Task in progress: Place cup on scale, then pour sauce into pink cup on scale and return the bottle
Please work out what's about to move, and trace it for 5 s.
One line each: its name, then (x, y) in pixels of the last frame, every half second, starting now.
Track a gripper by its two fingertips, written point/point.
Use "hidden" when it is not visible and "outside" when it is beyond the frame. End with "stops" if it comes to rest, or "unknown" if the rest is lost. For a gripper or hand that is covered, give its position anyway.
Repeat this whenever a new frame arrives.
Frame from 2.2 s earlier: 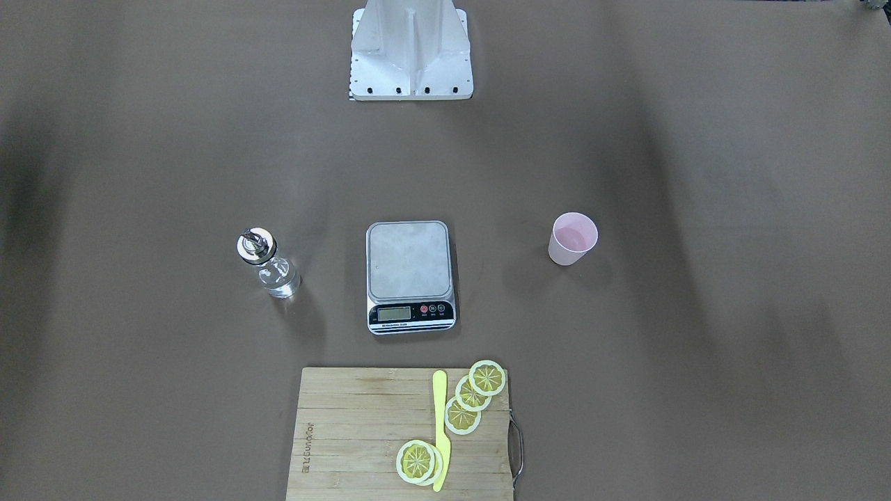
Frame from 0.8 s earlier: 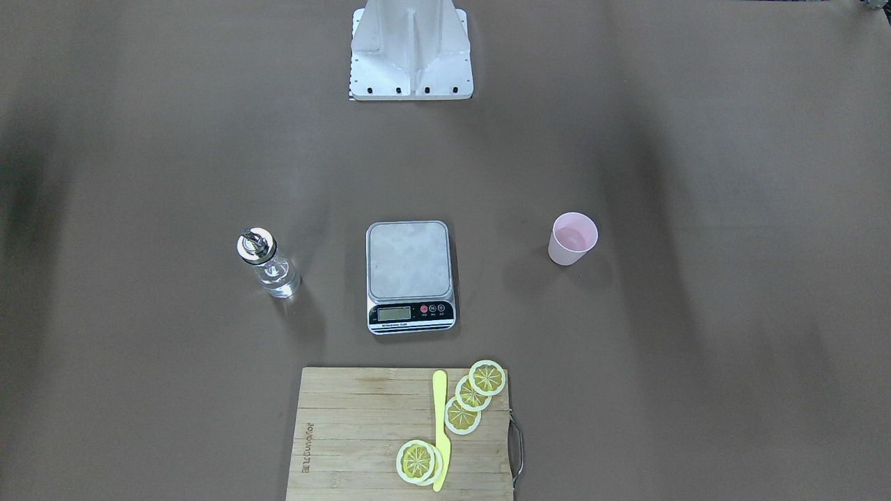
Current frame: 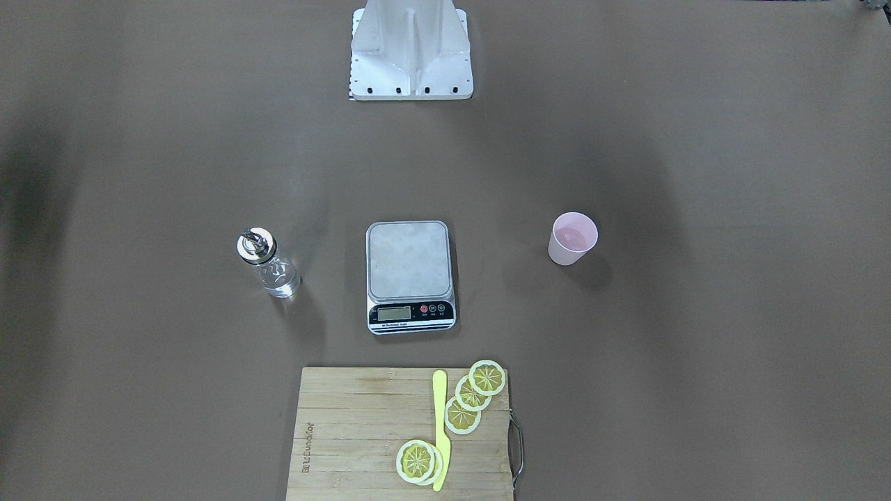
pink plastic cup: (572, 238) (572, 238) (572, 238) (572, 238) (572, 238) (572, 238) (567, 236) (551, 237) (489, 244) (429, 250) (423, 248)
robot's left gripper: outside (810, 243)/(749, 244) (685, 234)/(634, 238) (642, 230)/(593, 233) (624, 239)/(578, 241) (616, 240)/(573, 242) (592, 244)/(588, 244) (579, 229)/(578, 229) (509, 231)/(508, 231) (449, 243)/(447, 243) (440, 242)/(439, 243)

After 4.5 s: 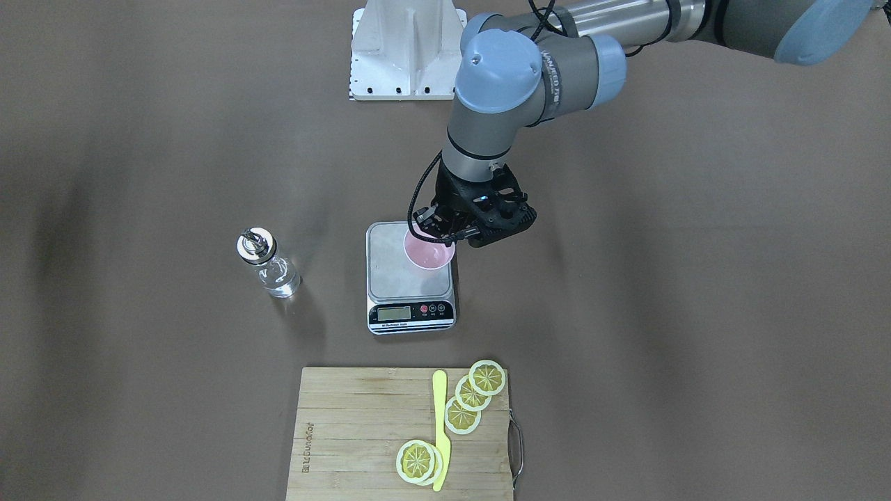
pink plastic cup: (429, 250) (423, 248) (416, 246) stops
robot's left gripper: (449, 243)/(448, 243) (440, 242)/(439, 243) (435, 236)/(433, 237) (434, 235)/(432, 236) (458, 222)/(426, 233) (527, 205)/(477, 219) (554, 202)/(504, 216) (568, 201)/(518, 215) (570, 204)/(520, 218) stops
robot's right gripper: outside outside outside outside outside (98, 257)/(27, 268) (170, 205)/(102, 217) (263, 168)/(203, 176) (290, 183)/(233, 189) (287, 210)/(233, 214) (276, 230)/(221, 234)

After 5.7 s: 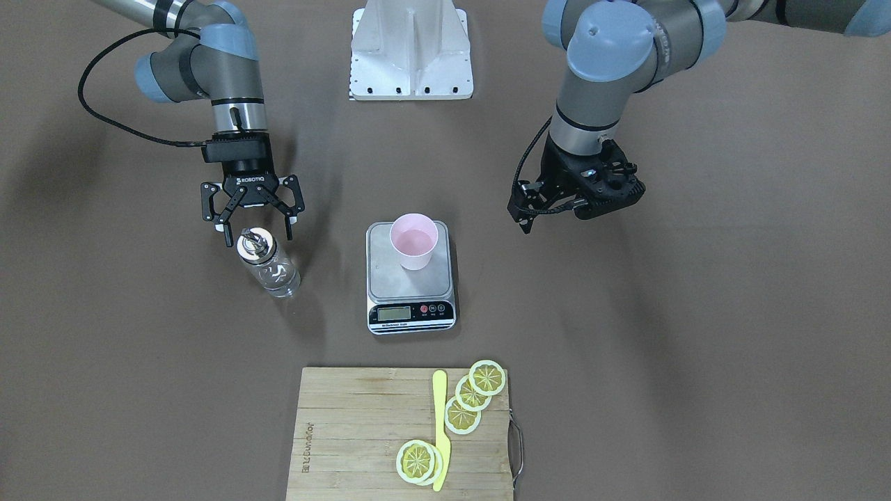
clear glass bottle with metal spout: (269, 264) (269, 264) (269, 264) (269, 264) (267, 264) (263, 262) (271, 249) (283, 234) (288, 234) (298, 236) (303, 237)
robot's left gripper: (574, 214)/(525, 230) (575, 216)/(526, 232) (575, 217)/(527, 234) (575, 218)/(527, 235) (576, 218)/(527, 235) (575, 219)/(527, 235) (579, 221)/(531, 238) (595, 225)/(546, 241) (599, 227)/(551, 244) stops
robot's right gripper: (288, 239)/(234, 244) (294, 247)/(240, 252) (291, 263)/(237, 268) (295, 268)/(240, 274) (292, 273)/(253, 277) (288, 275)/(247, 281) (273, 268)/(231, 268) (299, 248)/(269, 241) (293, 252)/(273, 241) (305, 258)/(292, 244) (305, 261)/(299, 245)

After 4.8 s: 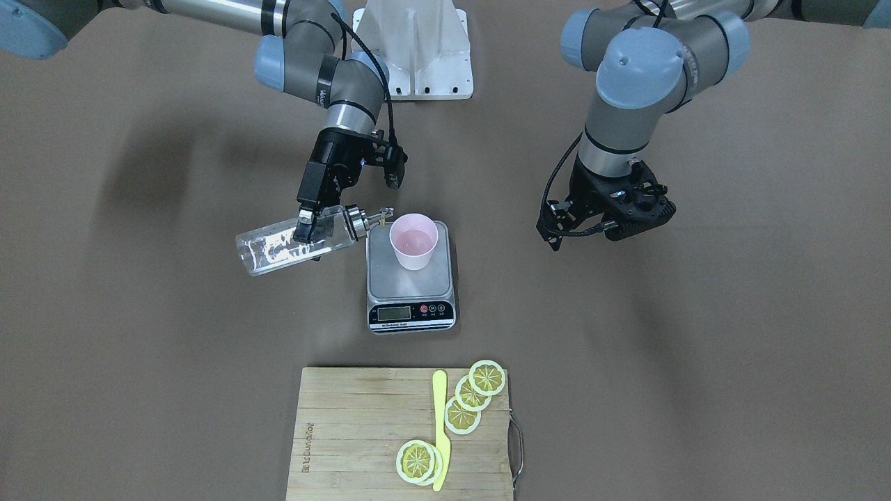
clear glass bottle with metal spout: (303, 238) (303, 235) (302, 233) (299, 239) (286, 249) (269, 260) (245, 262) (236, 269) (236, 276) (240, 279) (242, 280)
robot's right gripper: (307, 260)/(298, 245) (303, 260)/(300, 243) (301, 256)/(301, 235) (302, 261)/(294, 242) (306, 272)/(284, 260) (290, 280)/(249, 277) (261, 278)/(216, 279) (260, 282)/(217, 284) (255, 290)/(214, 292) (261, 290)/(220, 293) (262, 295)/(222, 297)

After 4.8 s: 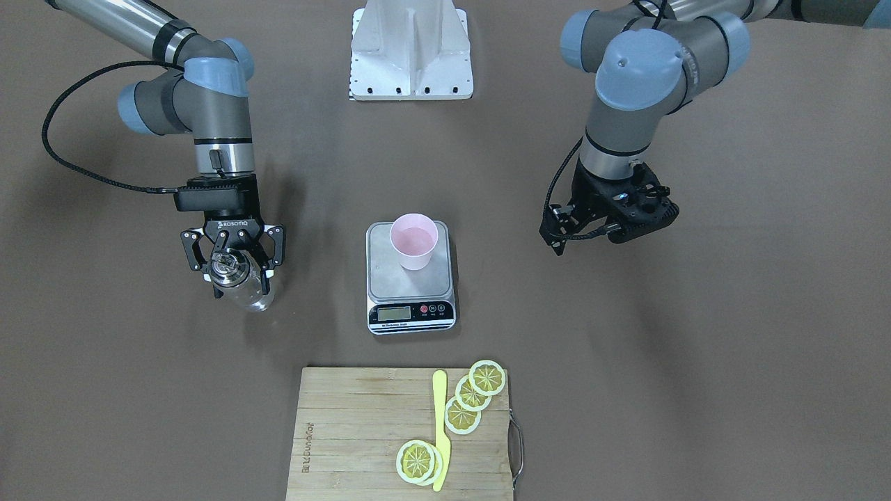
robot's left gripper: (606, 234)/(558, 252) (607, 235)/(558, 253) (607, 236)/(559, 254) (608, 237)/(560, 255) (608, 236)/(560, 255) (607, 236)/(559, 255) (599, 235)/(550, 253) (560, 225)/(510, 238) (508, 210)/(457, 218) (478, 217)/(426, 226) (497, 232)/(443, 242)
robot's right gripper: (262, 292)/(222, 294) (260, 297)/(221, 299) (262, 298)/(222, 300) (275, 290)/(220, 294) (274, 264)/(216, 270) (258, 251)/(199, 256) (216, 245)/(154, 252) (95, 265)/(22, 275) outside outside outside

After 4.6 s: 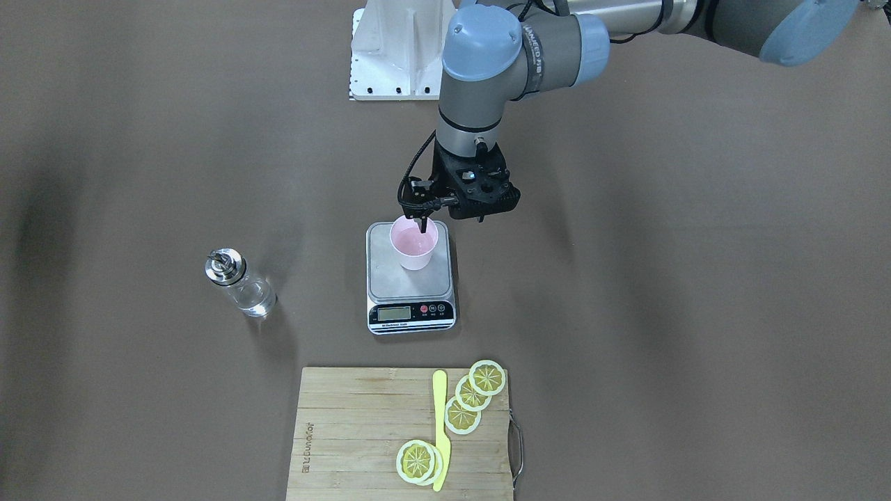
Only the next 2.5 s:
robot's left gripper: (476, 220)/(423, 230) (526, 241)/(470, 252) (785, 278)/(716, 282) outside outside outside

